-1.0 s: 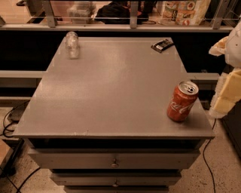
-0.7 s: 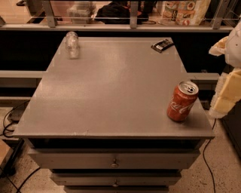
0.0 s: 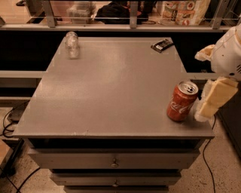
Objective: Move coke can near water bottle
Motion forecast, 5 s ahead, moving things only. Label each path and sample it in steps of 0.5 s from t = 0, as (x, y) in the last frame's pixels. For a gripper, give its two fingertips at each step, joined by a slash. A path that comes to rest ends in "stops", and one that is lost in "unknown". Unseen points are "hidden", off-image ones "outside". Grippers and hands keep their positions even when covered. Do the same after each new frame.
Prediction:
red coke can: (183, 101) (183, 101) (182, 98) (181, 92) (178, 84) (174, 83) (159, 74) (142, 62) (120, 48) (117, 48) (113, 45)
robot gripper: (200, 118)/(197, 57) (186, 121)/(185, 70) (180, 111)/(181, 79) (176, 98)/(179, 77) (174, 91)/(178, 69) (170, 89)/(174, 67) (154, 79)/(159, 59) (136, 67)/(140, 49) (114, 51)/(118, 38) (111, 51)/(116, 38) (107, 47)/(112, 35)

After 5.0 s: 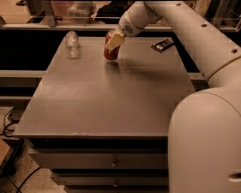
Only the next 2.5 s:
red coke can: (113, 45) (105, 43) (98, 44) (96, 44) (94, 45) (93, 46)
robot gripper: (107, 47)/(112, 35) (100, 45)/(105, 33) (93, 47)/(97, 35) (91, 47)/(95, 35) (88, 51)/(94, 36) (85, 55)/(94, 36)

